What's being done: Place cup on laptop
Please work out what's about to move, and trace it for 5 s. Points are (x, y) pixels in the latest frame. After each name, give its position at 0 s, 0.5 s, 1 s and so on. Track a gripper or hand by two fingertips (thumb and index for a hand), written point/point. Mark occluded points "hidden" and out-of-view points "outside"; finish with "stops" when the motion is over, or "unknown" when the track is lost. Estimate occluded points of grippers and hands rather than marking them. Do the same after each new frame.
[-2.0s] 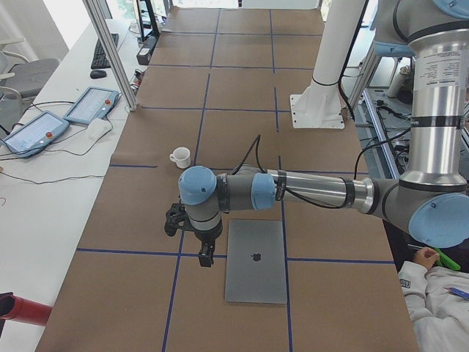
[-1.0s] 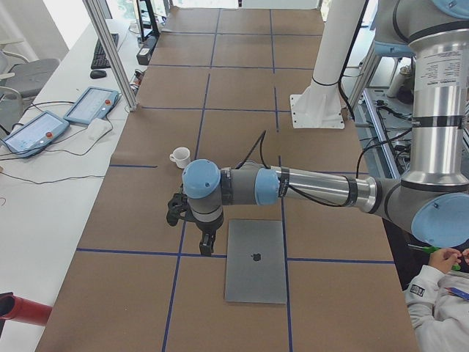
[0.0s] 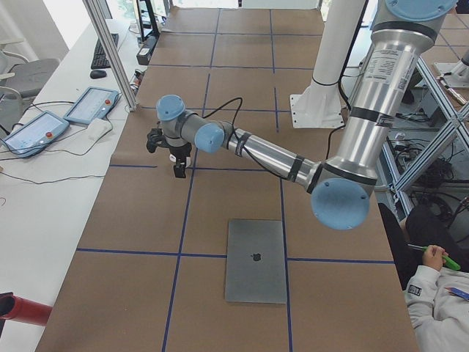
white cup: (181, 157) (181, 157) (181, 157) (182, 158) (183, 159) (184, 160) (199, 177) (227, 210) (249, 238) (254, 246) (255, 251)
human hand on the right: outside (462, 260)/(465, 258) outside outside outside outside outside outside outside outside (465, 257)/(467, 248)
robot's left gripper: (183, 177)/(187, 158) (171, 161)/(174, 144) (169, 162)/(170, 146) (172, 165)/(174, 152) (174, 164)/(175, 158) (173, 162)/(173, 159) (184, 178)/(185, 175) (216, 216)/(217, 213) (239, 244)/(240, 241) (242, 250)/(243, 247) (242, 255)/(243, 252)

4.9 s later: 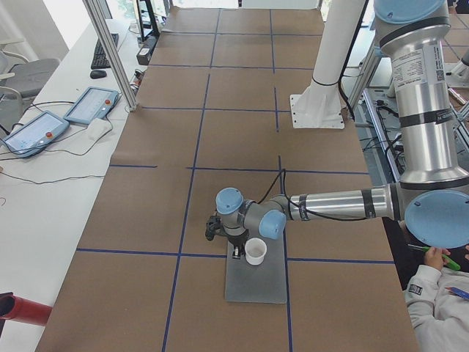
human hand on the right: (465, 257)/(467, 248) outside outside outside outside outside outside outside outside (464, 267)/(465, 260) (463, 268)/(466, 262)
robot's left gripper: (242, 255)/(243, 251) (245, 253)/(245, 249) (236, 259)/(241, 237) (222, 275)/(229, 249) (214, 265)/(220, 238) (214, 267)/(220, 240) (214, 266)/(220, 238) stops

